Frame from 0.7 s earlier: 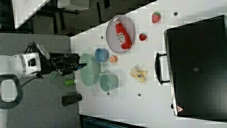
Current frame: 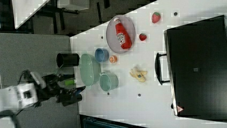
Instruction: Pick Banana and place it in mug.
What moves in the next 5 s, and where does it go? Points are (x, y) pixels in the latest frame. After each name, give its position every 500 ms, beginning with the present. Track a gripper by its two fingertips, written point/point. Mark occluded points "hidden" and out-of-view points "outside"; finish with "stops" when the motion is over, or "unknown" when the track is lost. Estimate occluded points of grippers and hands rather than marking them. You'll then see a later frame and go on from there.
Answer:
yellow peeled toy banana: (139, 75) (139, 75) (139, 75) (138, 75) (138, 76) (121, 77) (104, 78) (98, 81) (99, 85) (101, 89) (106, 84)
black robot gripper: (85, 87)/(75, 76) (118, 82)/(111, 78) (134, 78)/(130, 78) (137, 75)/(134, 75) (141, 72)/(138, 72) (124, 72)/(121, 73) (107, 73)/(104, 73) (101, 76)/(99, 76) (103, 81)/(100, 80) (105, 85)/(102, 85) (105, 82)/(100, 82)

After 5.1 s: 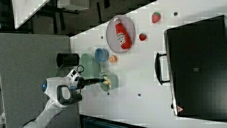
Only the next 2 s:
black robot gripper: (105, 80)/(99, 81) (95, 77)/(87, 77) (88, 77)/(79, 74) (91, 84)/(81, 74) (93, 88)/(82, 74)

